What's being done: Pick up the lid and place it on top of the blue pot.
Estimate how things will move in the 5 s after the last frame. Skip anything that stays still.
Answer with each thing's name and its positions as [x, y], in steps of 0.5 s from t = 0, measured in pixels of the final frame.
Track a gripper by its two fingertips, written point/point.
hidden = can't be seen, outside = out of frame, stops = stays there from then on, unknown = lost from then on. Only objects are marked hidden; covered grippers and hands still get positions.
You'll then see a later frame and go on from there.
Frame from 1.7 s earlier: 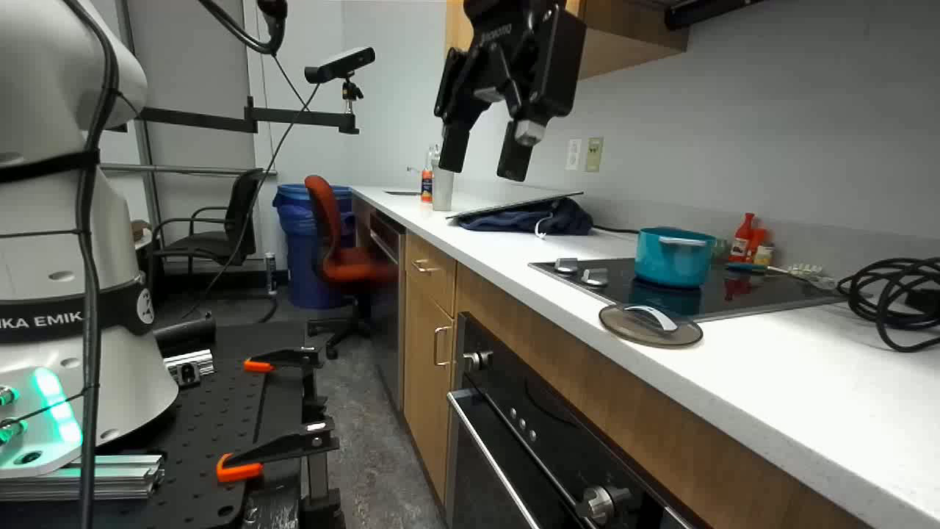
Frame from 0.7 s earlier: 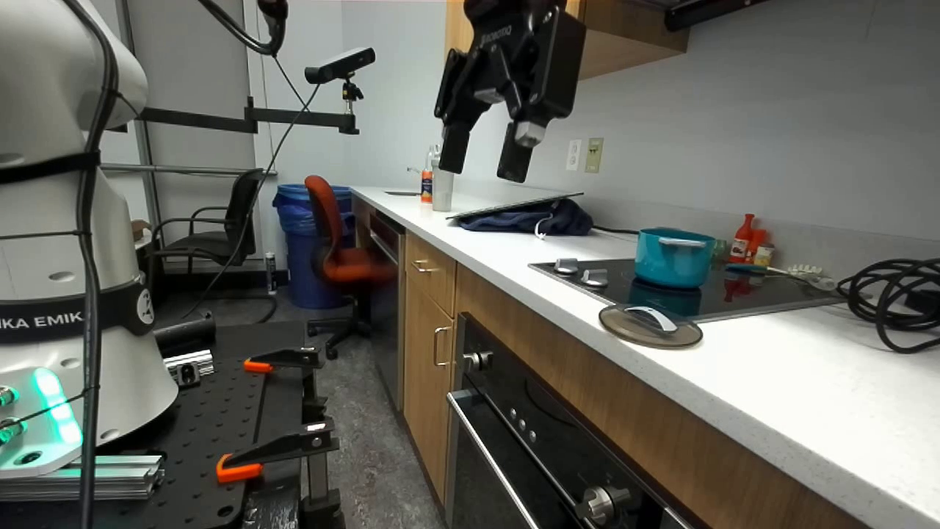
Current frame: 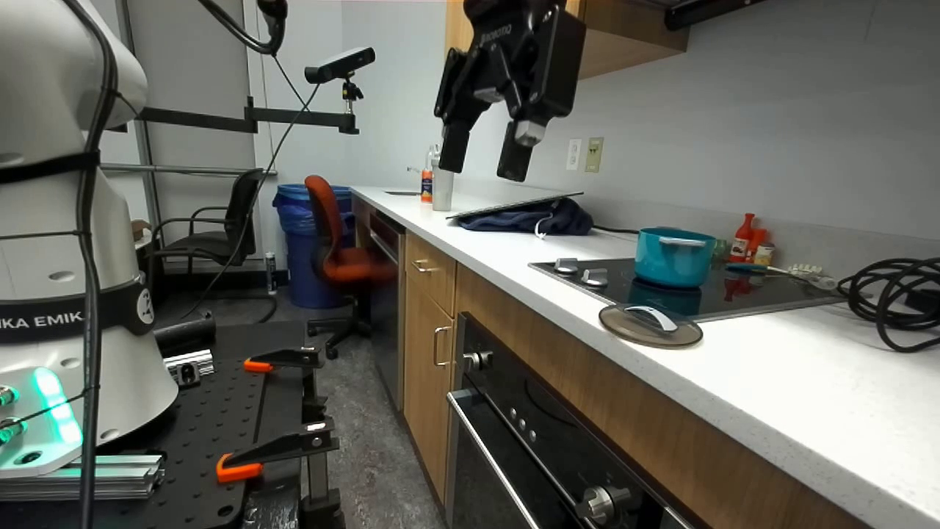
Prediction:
gripper: [509, 181]/[453, 174] [510, 183]/[453, 176] [533, 188]/[472, 182] [600, 187]/[526, 186] [642, 202]/[566, 197] [697, 200]/[612, 196] [716, 204]/[627, 201] [709, 206]/[620, 203] [715, 207]/[614, 206] [694, 201]/[596, 204] [673, 206]/[582, 209]

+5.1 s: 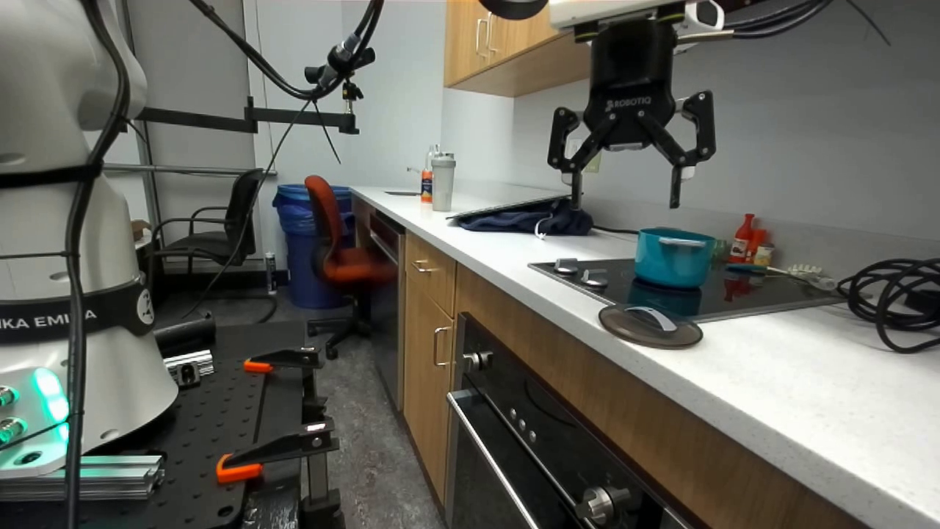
gripper: [672, 208]/[582, 211] [672, 208]/[582, 211] [673, 225]/[581, 225] [700, 256]/[607, 252] [707, 281]/[623, 277] [677, 304]/[604, 299] [677, 305]/[604, 300] [677, 309]/[603, 303] [678, 322]/[616, 316] [673, 316]/[605, 309] [663, 314]/[622, 310]

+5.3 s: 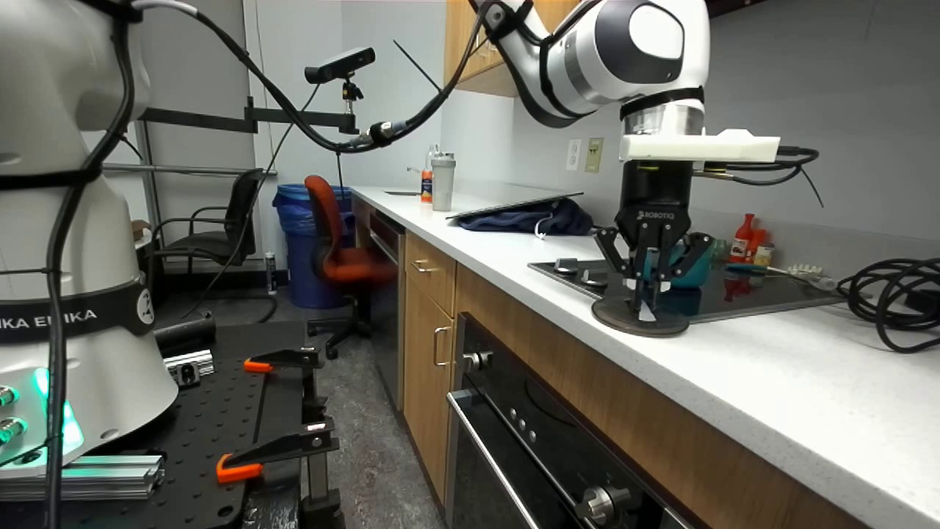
glass pot lid with grey handle: [640, 316] [643, 313] [654, 297] [682, 269] [695, 249] [699, 233] [703, 216] [702, 215] [696, 212] [686, 220] [679, 228]
gripper: [652, 312]/[638, 311] [652, 311]/[640, 311] [668, 292]/[655, 291] [697, 262]/[684, 263] [711, 241]/[698, 242] [705, 224]/[693, 226] [714, 209]/[702, 211] [713, 208]/[701, 211] [707, 205]/[696, 207] [693, 214]/[683, 216] [688, 226]/[678, 228]

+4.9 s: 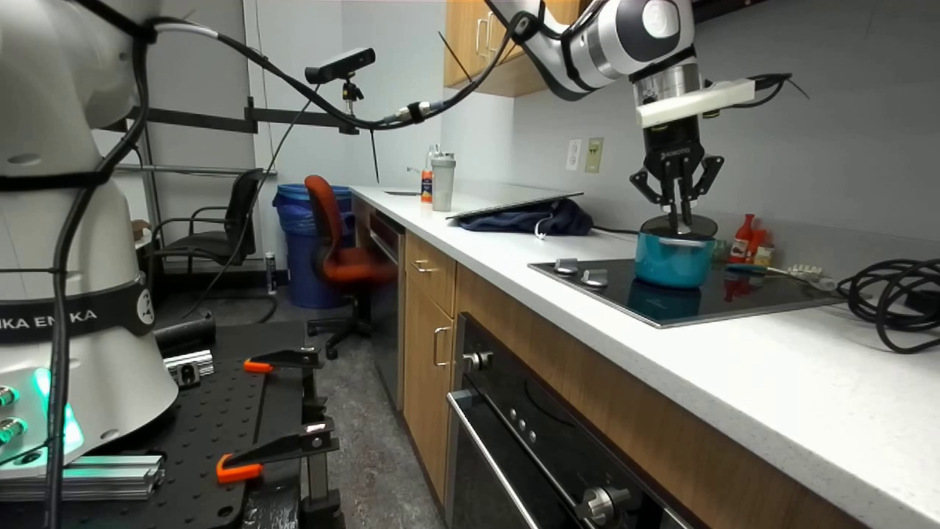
gripper: [688, 224]/[678, 226] [690, 228]/[678, 230] [702, 225]/[658, 232] [707, 219]/[650, 228] [709, 214]/[651, 224] [706, 216]/[647, 225] [700, 221]/[640, 227] [685, 235]/[623, 238] [668, 248]/[605, 250] [641, 271]/[579, 272] [623, 265]/[560, 267]

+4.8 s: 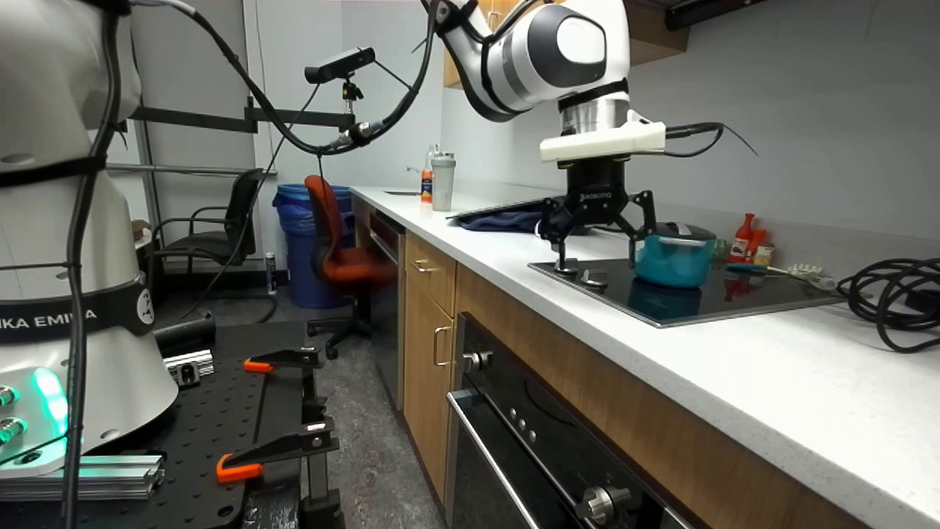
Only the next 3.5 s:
gripper: [630, 268]/[567, 270] [613, 263]/[549, 265] [605, 261]/[541, 267] [604, 247]/[539, 258] [604, 225]/[539, 240] [597, 215]/[532, 233] stops

